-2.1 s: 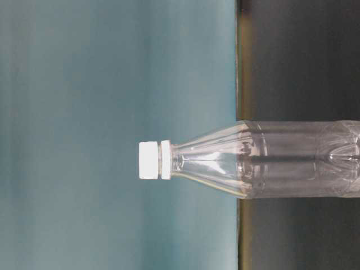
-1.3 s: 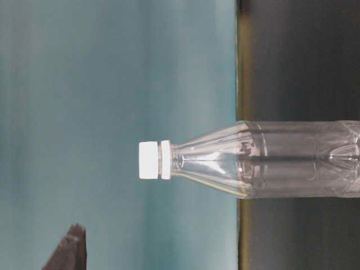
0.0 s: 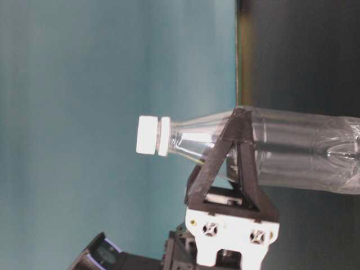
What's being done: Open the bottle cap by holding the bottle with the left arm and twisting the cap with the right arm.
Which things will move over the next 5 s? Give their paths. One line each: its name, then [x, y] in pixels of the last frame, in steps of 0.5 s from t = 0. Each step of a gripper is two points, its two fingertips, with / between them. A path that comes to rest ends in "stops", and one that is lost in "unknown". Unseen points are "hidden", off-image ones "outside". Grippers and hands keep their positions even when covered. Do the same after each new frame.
clear plastic bottle: [269, 147] [270, 156] [270, 162] stops
white bottle cap: [147, 135] [148, 151] [148, 162] stops
left gripper: outside outside outside outside outside [61, 144]/[99, 103] [105, 164]/[132, 125] [150, 185]/[165, 146] [153, 176]/[160, 150] [154, 164]/[155, 158] [154, 154]/[152, 170]
right gripper: [242, 109]/[217, 141] [292, 121]/[263, 149] [330, 131]/[299, 154] [336, 132]/[302, 152] [337, 132]/[303, 152] [338, 132]/[304, 152] stops

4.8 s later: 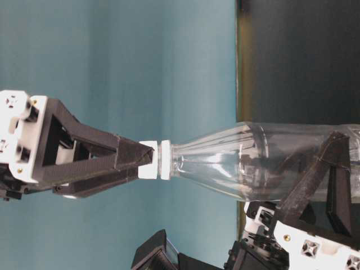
white bottle cap: [148, 160] [148, 164] [148, 163] [148, 163] [148, 163] [148, 164] [147, 165] [147, 165] [146, 164] [146, 165] [146, 169]
left gripper: [154, 155]/[152, 168] [156, 152]/[153, 175] [139, 155]/[133, 171] [123, 157]/[112, 166] [118, 164]/[109, 159] [130, 178]/[130, 149] [142, 191]/[152, 139] [156, 177]/[161, 149] [156, 169]/[156, 154] [156, 160]/[154, 163] [157, 158]/[153, 176]

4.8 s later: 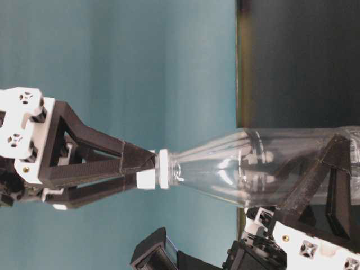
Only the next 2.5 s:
left gripper: [156, 160]/[152, 175] [158, 157]/[153, 177] [147, 152]/[138, 172] [111, 145]/[95, 156] [75, 138]/[51, 141] [53, 134]/[24, 131]

